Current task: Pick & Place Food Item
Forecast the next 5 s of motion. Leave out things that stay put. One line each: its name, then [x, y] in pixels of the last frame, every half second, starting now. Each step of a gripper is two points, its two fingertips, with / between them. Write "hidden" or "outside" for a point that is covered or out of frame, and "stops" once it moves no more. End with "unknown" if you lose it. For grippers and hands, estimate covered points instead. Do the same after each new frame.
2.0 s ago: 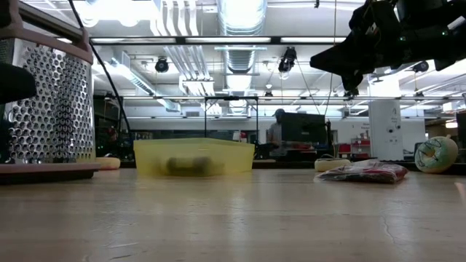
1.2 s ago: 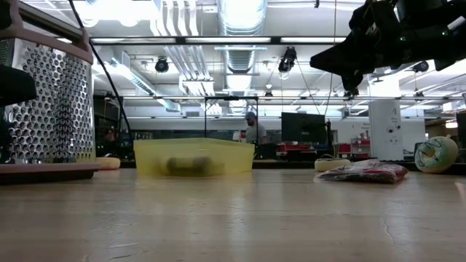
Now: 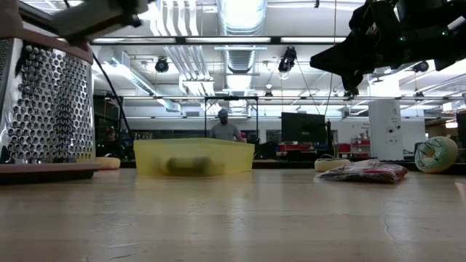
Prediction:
small rectangular tin: [87, 20] [145, 59] [160, 78] [165, 93] [173, 104] [180, 119] [191, 130] [193, 149] [191, 160] hidden hidden
dark cylindrical item: [189, 166] [189, 166] [189, 166] [189, 166] [189, 166] [189, 166] [189, 166] [189, 166] [189, 166] [183, 166] [177, 167]
robot's left gripper: [141, 23]/[138, 9] [180, 68]/[184, 61] [182, 86]/[187, 81] [187, 101]/[192, 97] [189, 107]/[194, 105] [195, 122]/[200, 120] [207, 134]/[210, 133] [203, 151]/[206, 151] [198, 154]/[204, 153] [189, 165]/[196, 165] [187, 166]/[195, 166]

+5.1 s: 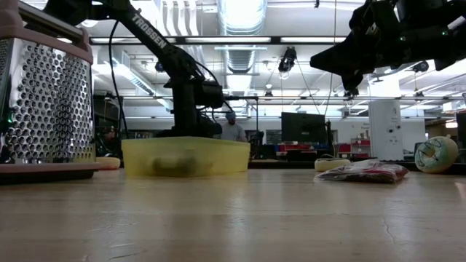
robot's left gripper: [185, 167]/[193, 167] [182, 168]/[191, 168] [180, 168]/[195, 168] [180, 162]/[195, 162] [189, 139]/[204, 137] [173, 121]/[187, 120] [212, 102]/[222, 99] [236, 96]/[251, 96] [263, 90]/[275, 89] [251, 51]/[260, 48] [222, 22]/[224, 19]

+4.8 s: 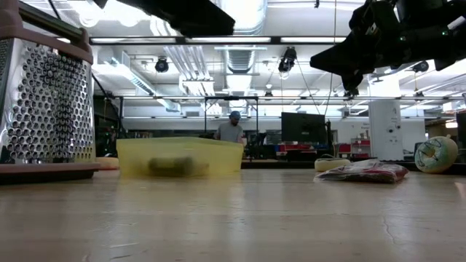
robot's left gripper: [233, 32]/[234, 25] [217, 19]/[220, 17] [202, 10]/[206, 6] [197, 8]/[200, 3] stops
robot's right gripper: [310, 61]/[309, 64] [310, 60]/[309, 63] [310, 59]/[309, 62] [310, 60]/[310, 64] [315, 96]/[315, 99] [315, 115]/[316, 118] [333, 90]/[336, 92] [367, 125]/[373, 125] [361, 137]/[378, 136] [365, 151]/[396, 147] [352, 155]/[382, 151]

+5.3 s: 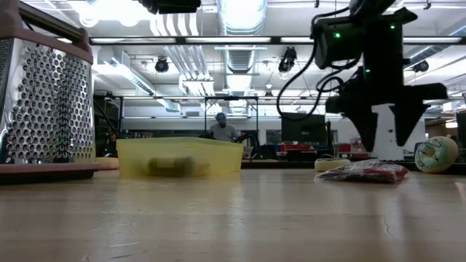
red snack packet: [363, 172] [363, 172] [363, 172] [362, 171] [359, 171] [356, 170] [354, 170] [349, 166] [333, 152] [321, 116] hidden
robot's right gripper: [372, 151]/[401, 145] [384, 168]/[413, 166] [367, 174]/[395, 180] [357, 174]/[382, 181] [354, 180]/[371, 184] [359, 182]/[365, 183] [362, 182]/[362, 182] [352, 164]/[352, 164] [334, 140]/[334, 140] [319, 104]/[319, 104] [312, 33]/[312, 33]

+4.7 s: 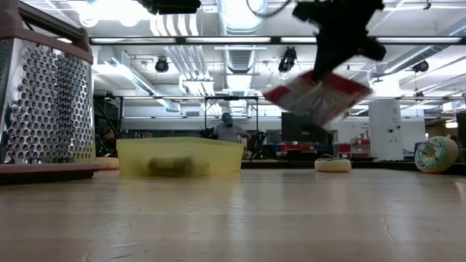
robot's right gripper: [316, 80]/[316, 80] outside outside outside outside outside outside outside outside outside outside

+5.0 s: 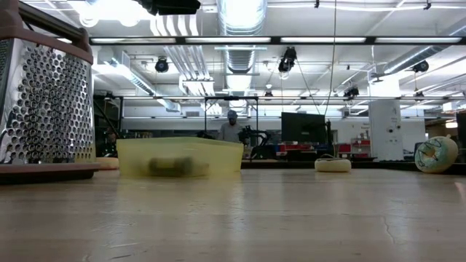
robot's right gripper: outside outside outside outside outside outside outside [427, 22]/[441, 26] [366, 48]/[375, 51] [330, 74]/[337, 74] [322, 110]/[326, 109]

